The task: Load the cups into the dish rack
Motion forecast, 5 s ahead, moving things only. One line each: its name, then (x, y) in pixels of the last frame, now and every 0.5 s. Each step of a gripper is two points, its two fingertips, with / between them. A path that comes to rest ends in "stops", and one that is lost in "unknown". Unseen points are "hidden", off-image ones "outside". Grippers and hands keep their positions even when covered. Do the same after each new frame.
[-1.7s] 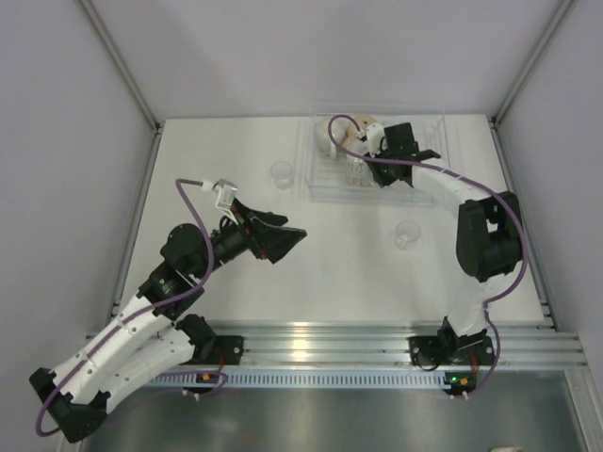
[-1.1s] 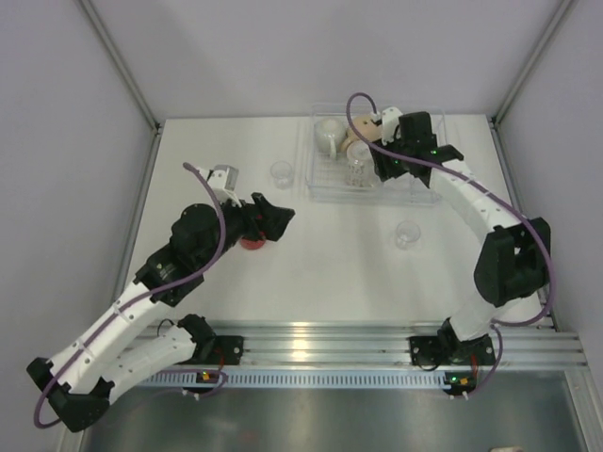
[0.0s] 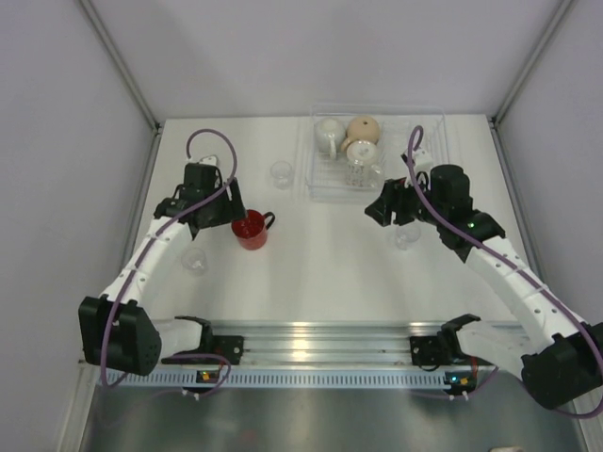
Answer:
red mug: (252, 230) (252, 230) (285, 231) (304, 244) (313, 250) (315, 249) (315, 249) (315, 249) (311, 254) (320, 196) (327, 172)
robot's left gripper: (221, 219)/(245, 213) (228, 231)/(244, 227) (268, 230)/(270, 230) (294, 241)/(296, 242) (297, 247)/(299, 247) (299, 244)/(303, 245) (293, 233)/(306, 235) (259, 213)/(274, 209) (242, 217)/(257, 211) (259, 196)/(275, 197) (307, 197)/(316, 206)
robot's right gripper: (366, 210)/(382, 205) (357, 215)/(373, 210) (353, 219)/(370, 211) (328, 231)/(345, 223) (318, 233)/(333, 225) (318, 234)/(328, 229) (315, 233)/(329, 227) (318, 242)/(331, 233) (316, 243)/(318, 242) (318, 192)/(319, 193) (329, 152)/(328, 153)

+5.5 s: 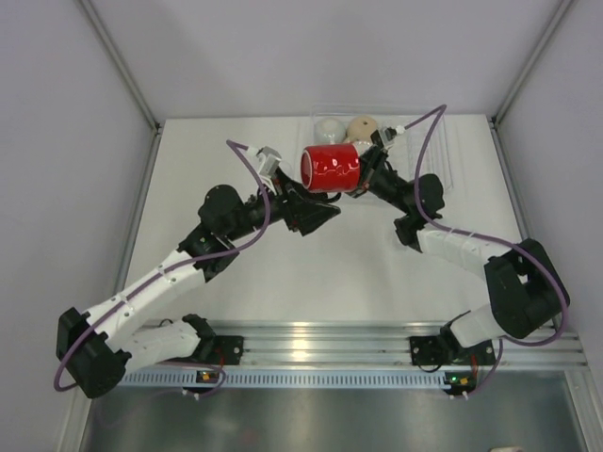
red mug: (331, 169) (328, 170) (331, 172) (326, 172) (329, 154) (330, 138) (333, 155) (330, 156) (331, 165) stops
robot's left gripper: (327, 194)/(339, 208) (332, 191)/(341, 201) (338, 199)/(340, 201) (328, 205)/(331, 207) (316, 188)/(319, 190) (317, 164)/(321, 167) (320, 166)/(324, 168) (318, 166)/(322, 167) (319, 176)/(323, 177) stops
robot's right gripper: (320, 167)/(320, 168) (317, 171)/(316, 172) (319, 175)/(318, 176) (325, 188)/(321, 196) (343, 196)/(340, 202) (378, 192)/(394, 193) (385, 207)/(408, 207) (387, 209)/(411, 208) (380, 187)/(401, 188) stops

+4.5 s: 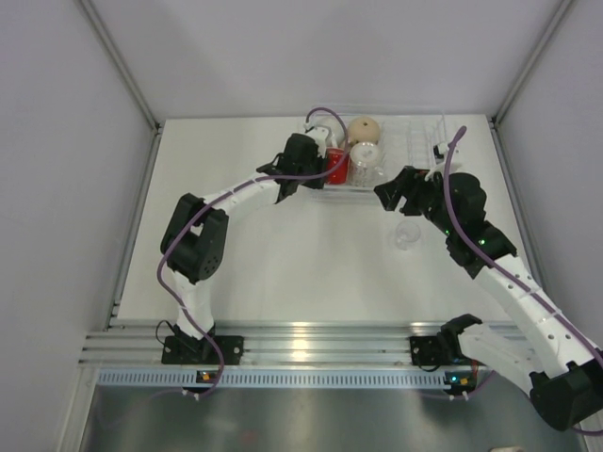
small clear glass: hidden hidden hidden hidden hidden (195, 261) (195, 261) (195, 261) (197, 262) (210, 261) (269, 230)
robot's left gripper: (322, 177)/(326, 179) (319, 178)/(326, 180) (325, 158)/(332, 160) (329, 168)/(332, 169) (331, 166)/(335, 167) (283, 144)/(295, 146) (213, 203)/(231, 199) (194, 232)/(214, 221) (199, 258)/(214, 247) (216, 256)/(216, 256) (270, 215)/(270, 215)
robot's right gripper: (377, 187)/(400, 187) (377, 187)/(401, 187) (379, 187)/(401, 187) (379, 188)/(401, 188) (379, 189)/(401, 188) (383, 200)/(405, 200) (384, 216)/(406, 214) (385, 216)/(415, 216) (383, 218)/(413, 220) (384, 220)/(413, 220) (366, 231)/(388, 227)

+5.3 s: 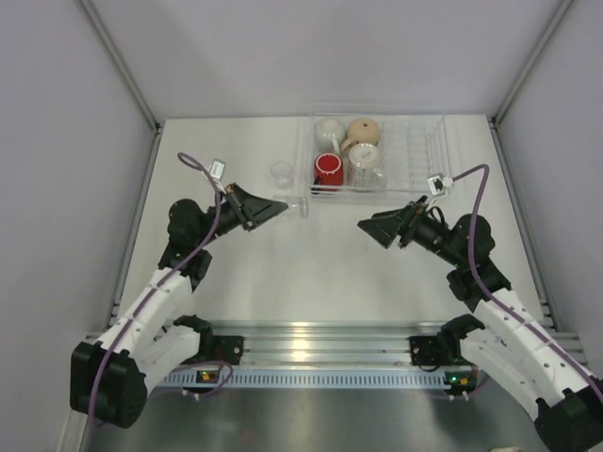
small clear glass: (291, 207) (330, 218) (336, 213) (342, 214) (343, 214) (341, 212) (343, 208) (377, 169) hidden hidden hidden
robot's left gripper: (287, 204)/(287, 204) (321, 215)/(321, 215) (325, 213)/(325, 213) (330, 214)/(330, 214) (331, 215)/(331, 215) (330, 214)/(330, 214) (331, 213)/(325, 216) (329, 216)/(333, 219) (283, 209)/(310, 219) (265, 222)/(294, 233) (260, 219)/(290, 229)
robot's right gripper: (360, 220)/(374, 214) (357, 212)/(363, 199) (338, 220)/(344, 203) (340, 219)/(344, 209) (345, 219)/(351, 204) (345, 215)/(349, 205) (346, 211)/(352, 203) (370, 173)/(384, 171) (416, 118)/(435, 120) (424, 124)/(440, 126) (421, 131)/(435, 132)

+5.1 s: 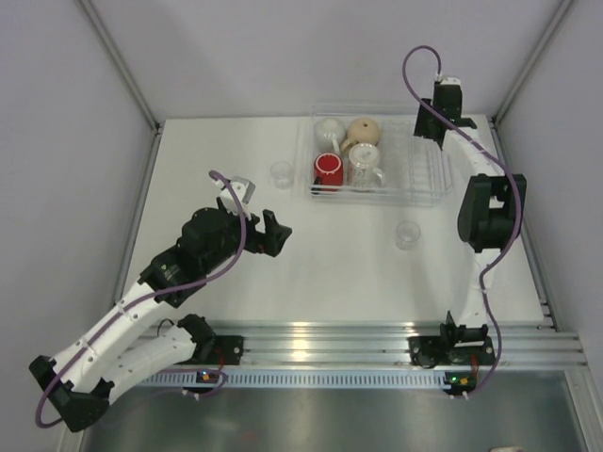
small clear glass: (282, 174) (282, 174) (282, 174) (282, 174) hidden (282, 174) (282, 174) (282, 176) (288, 167) (310, 175) (321, 192)
robot's left gripper: (260, 219)/(290, 229) (260, 219)/(290, 230) (258, 219)/(288, 229) (257, 205)/(288, 211) (262, 170)/(293, 173) (256, 164)/(277, 161) (265, 170)/(280, 167) (275, 176)/(276, 175) (274, 164)/(274, 164) (305, 177)/(305, 177) (322, 191)/(322, 191)
robot's right gripper: (420, 131)/(435, 133) (416, 139)/(431, 141) (414, 139)/(436, 141) (424, 134)/(448, 137) (398, 189)/(421, 191) (400, 203)/(422, 201) (401, 207)/(422, 204) (400, 209)/(421, 206) (385, 210)/(405, 208) (374, 204)/(385, 197) (343, 216)/(351, 204)

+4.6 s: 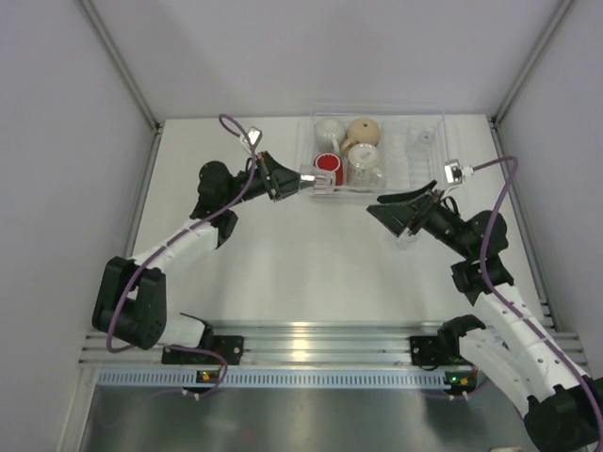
small clear glass: (318, 180) (322, 195) (323, 205) (322, 204) (339, 189) (402, 153) hidden hidden hidden hidden (421, 165)
robot's left gripper: (313, 179)/(313, 179) (323, 193)/(322, 193) (324, 205)/(324, 205) (325, 205)/(320, 204) (326, 205)/(318, 204) (297, 198)/(314, 200) (251, 213)/(279, 219) (246, 219)/(274, 227) stops
robot's right gripper: (369, 206)/(378, 197) (337, 218)/(346, 204) (321, 215)/(331, 199) (321, 211)/(326, 202) (339, 198)/(347, 189) (394, 155)/(414, 154) (432, 153)/(450, 155) (426, 147)/(441, 149) (421, 156)/(436, 158) (419, 160)/(434, 162) (417, 161)/(439, 164)

